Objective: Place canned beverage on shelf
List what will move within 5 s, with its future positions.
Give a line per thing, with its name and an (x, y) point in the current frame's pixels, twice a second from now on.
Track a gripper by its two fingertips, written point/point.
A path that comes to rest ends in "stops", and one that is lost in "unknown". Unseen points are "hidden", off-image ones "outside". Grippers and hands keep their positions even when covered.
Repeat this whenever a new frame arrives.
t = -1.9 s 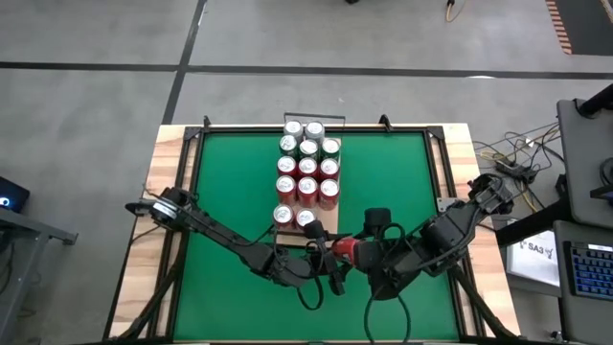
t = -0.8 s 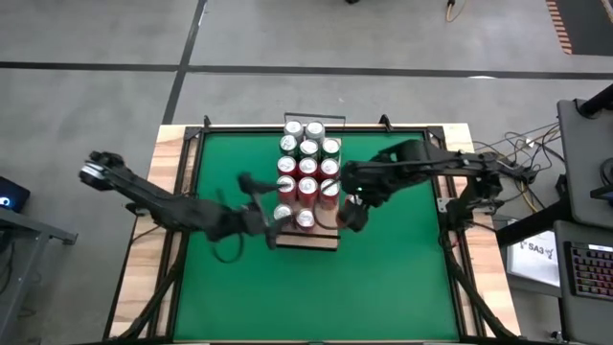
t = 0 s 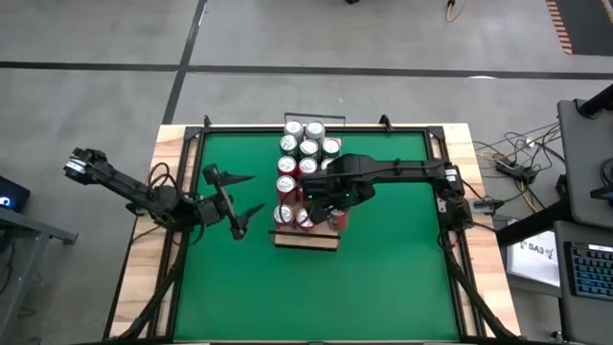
robot's left gripper: (253, 177)/(264, 203) (252, 178)/(263, 203) (252, 178)/(263, 203) (252, 177)/(263, 203) (252, 177)/(263, 203) (252, 177)/(263, 203) (252, 177)/(263, 203) (252, 178)/(263, 203) (259, 184)/(267, 210) (263, 189)/(269, 211) (253, 186)/(258, 204)
robot's right gripper: (328, 213)/(345, 205) (325, 214)/(341, 205) (324, 214)/(341, 206) (322, 217)/(338, 208) (321, 219)/(337, 211) (320, 220)/(337, 211) (319, 221)/(338, 210) (319, 219)/(338, 209) (322, 212)/(334, 194) (303, 223)/(303, 223) (296, 217)/(296, 217)

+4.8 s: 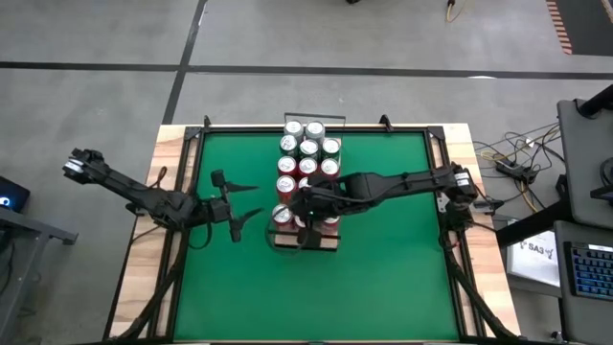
robot's left gripper: (258, 188)/(263, 207) (247, 183)/(252, 200) (247, 183)/(252, 200) (247, 183)/(252, 200) (247, 183)/(252, 200) (247, 184)/(252, 200) (247, 185)/(251, 201) (248, 188)/(251, 205) (246, 197)/(248, 213) (245, 205)/(245, 210) (236, 203)/(236, 203)
robot's right gripper: (297, 213)/(297, 213) (297, 217)/(297, 217) (298, 212)/(298, 212) (297, 210)/(297, 210) (287, 208)/(287, 208) (274, 210)/(274, 210) (276, 212)/(276, 212) (274, 217)/(274, 217) (325, 223)/(325, 223) (368, 216)/(368, 216) (384, 214)/(384, 214)

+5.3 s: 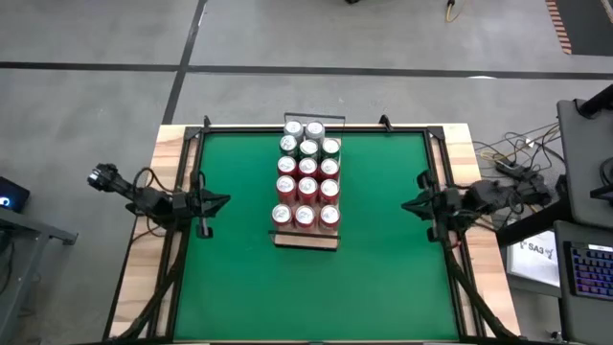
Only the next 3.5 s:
robot's left gripper: (230, 198)/(230, 198) (234, 198)/(234, 198) (231, 183)/(231, 183) stops
robot's right gripper: (394, 211)/(394, 211) (386, 205)/(386, 205) (387, 184)/(387, 184) stops

